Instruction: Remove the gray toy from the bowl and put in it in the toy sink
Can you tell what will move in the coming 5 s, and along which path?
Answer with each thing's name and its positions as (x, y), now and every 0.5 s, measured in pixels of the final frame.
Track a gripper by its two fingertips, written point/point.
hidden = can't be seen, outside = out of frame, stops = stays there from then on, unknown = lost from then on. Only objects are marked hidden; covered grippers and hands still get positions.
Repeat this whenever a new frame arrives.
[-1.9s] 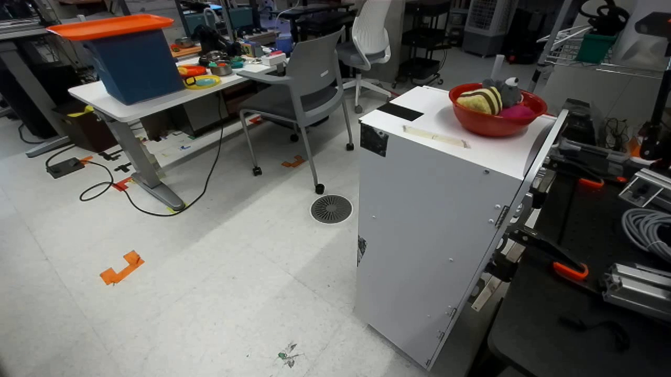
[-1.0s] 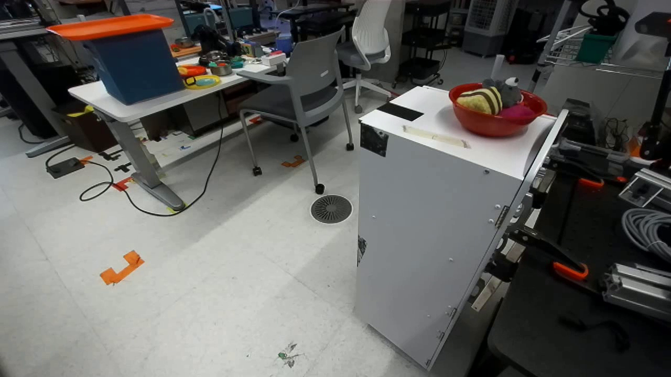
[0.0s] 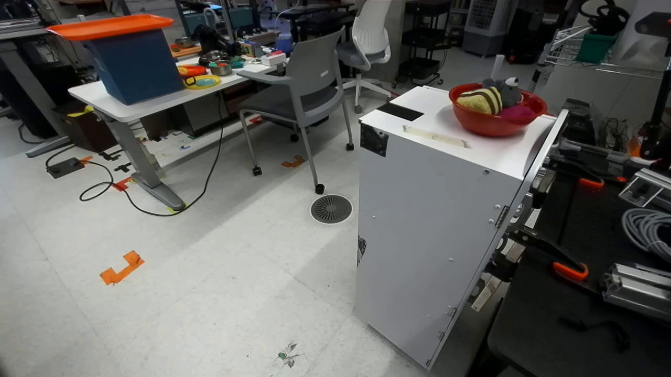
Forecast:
gripper: outside outside (541, 44)/(554, 37) (528, 69)/(540, 59) (513, 84)/(525, 72) (507, 89)/(519, 76) (505, 92)/(515, 79) (506, 95)/(516, 82) (506, 99)/(516, 86) (508, 97)/(518, 84) (511, 94)/(522, 82)

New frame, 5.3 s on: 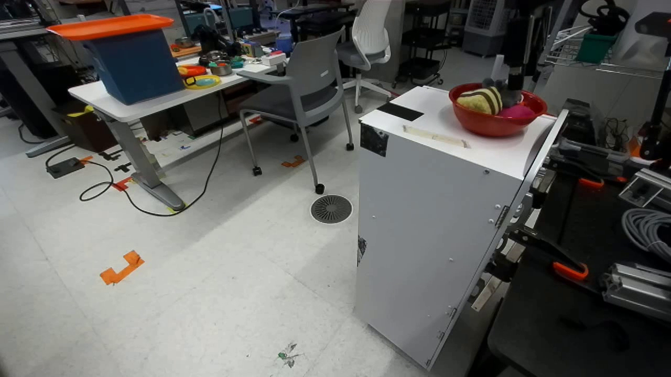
gray plush toy: (504, 93) (504, 93) (507, 86) (509, 79) (511, 65) (521, 45) (548, 24) (562, 21) (552, 18) (547, 26) (559, 20)
gripper: (514, 92)/(524, 81) (512, 94)/(517, 87) (514, 86)/(518, 81) (516, 78)/(519, 74) (517, 63)/(520, 59) (527, 43)/(530, 39) (553, 25)/(556, 22) (566, 24)/(569, 21) (555, 20)/(558, 17) (551, 26)/(554, 23) (563, 19)/(566, 16)

